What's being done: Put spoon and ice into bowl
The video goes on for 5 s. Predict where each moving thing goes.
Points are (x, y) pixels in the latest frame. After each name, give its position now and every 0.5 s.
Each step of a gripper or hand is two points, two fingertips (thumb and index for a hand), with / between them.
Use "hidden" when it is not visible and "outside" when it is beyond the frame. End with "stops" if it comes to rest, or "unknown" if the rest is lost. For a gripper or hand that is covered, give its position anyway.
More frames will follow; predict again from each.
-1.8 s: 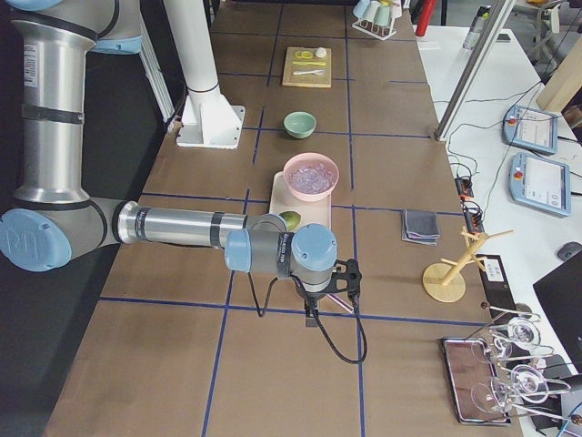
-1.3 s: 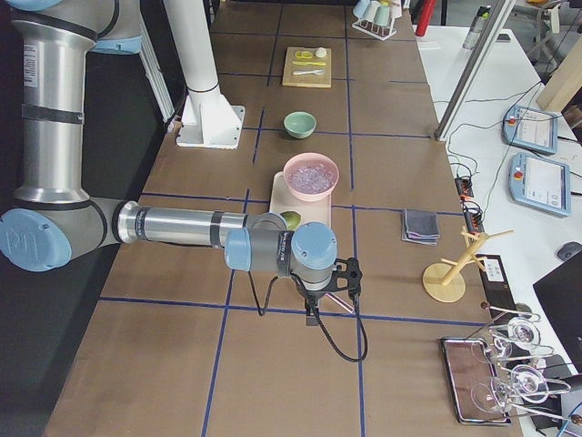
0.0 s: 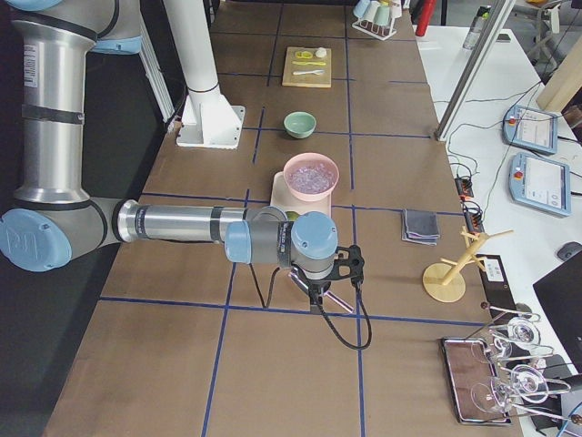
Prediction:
robot's left gripper: outside (329, 4)/(328, 11) (322, 25)/(323, 33) (314, 46)/(316, 55) (309, 58)/(311, 68) (307, 65)/(309, 75) (307, 68)/(308, 77) (307, 70)/(308, 77) (306, 71)/(308, 77) (307, 72)/(307, 74) (305, 70)/(305, 71)
robot's right gripper: (314, 272)/(316, 305) (315, 269)/(317, 302) (316, 269)/(319, 302) (318, 266)/(320, 299) (322, 261)/(325, 294) (323, 261)/(325, 294) (325, 259)/(326, 292) (326, 255)/(327, 288) (326, 254)/(327, 287) (328, 252)/(328, 285) (330, 251)/(331, 283)

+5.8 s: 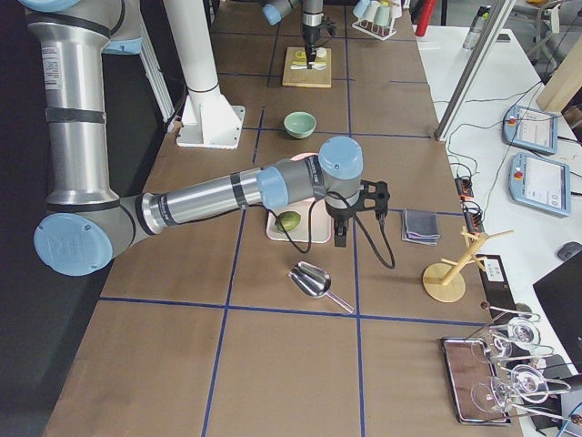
white spoon: (309, 66) (302, 90) hidden hidden hidden hidden hidden hidden hidden hidden hidden
human hand: outside outside outside outside outside outside (577, 251)/(563, 239) (558, 249)/(544, 237) (520, 244)/(508, 234) (508, 240)/(494, 231) (501, 237)/(486, 229)
robot's left gripper: (304, 74)/(305, 75) (298, 100)/(299, 101) (293, 117)/(294, 118) (292, 114)/(294, 119) (302, 96)/(308, 105) (309, 60)/(312, 70) (314, 38)/(316, 47) (314, 34)/(315, 43) stops
robot's right gripper: (343, 198)/(341, 226) (344, 167)/(341, 193) (341, 148)/(338, 171) (338, 143)/(335, 167) (334, 142)/(331, 164) (323, 145)/(322, 166) (312, 152)/(311, 172) (307, 161)/(307, 179) (307, 167)/(306, 185) (307, 169)/(306, 185) (306, 173)/(306, 182)

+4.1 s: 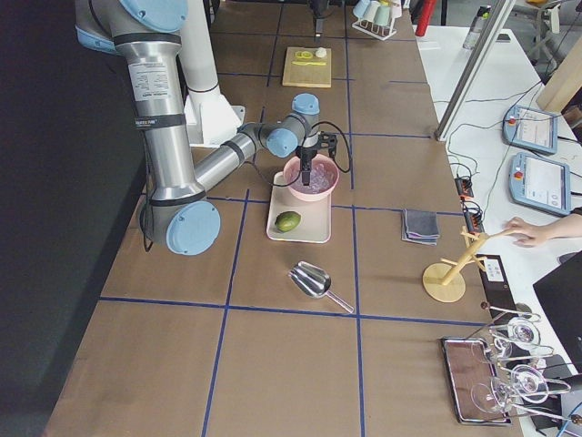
clear ice cube: (306, 182) (306, 181) (306, 180) (306, 177) (308, 166) (312, 140) (310, 126) (304, 119) (299, 112) hidden hidden
human hand: (514, 243)/(501, 233) (507, 240)/(493, 231) (499, 237)/(484, 228) (497, 236)/(482, 228) (496, 236)/(482, 228) (495, 235)/(483, 227) (494, 235)/(483, 226) (493, 235)/(482, 224) stops
robot's left gripper: (313, 33)/(314, 42) (312, 32)/(314, 42) (312, 32)/(314, 42) (312, 33)/(314, 42) (312, 32)/(314, 41) (316, 22)/(316, 32) outside/(319, 8) outside outside stops
robot's right gripper: (307, 168)/(306, 185) (306, 169)/(306, 184) (306, 174)/(306, 182) (306, 174)/(305, 180) (308, 167)/(308, 171) (314, 139)/(314, 144) (309, 118)/(308, 122) (302, 111)/(301, 115) (299, 110)/(299, 113) (299, 104)/(298, 116) (308, 100)/(307, 116)

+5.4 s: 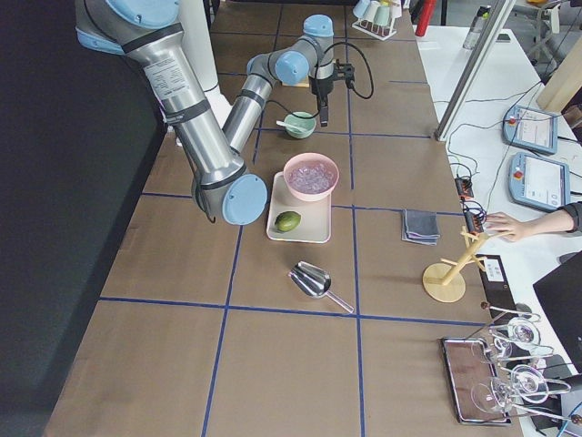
human hand: (489, 234)/(483, 225) (491, 234)/(482, 227) (490, 235)/(481, 228) (489, 232)/(482, 226) (487, 227)/(483, 221) stops
robot's right gripper: (320, 108)/(322, 125) (333, 149)/(339, 170) (331, 203)/(337, 229) (325, 261)/(330, 294) (315, 283)/(318, 317) (314, 290)/(317, 324) (317, 291)/(317, 325) stops

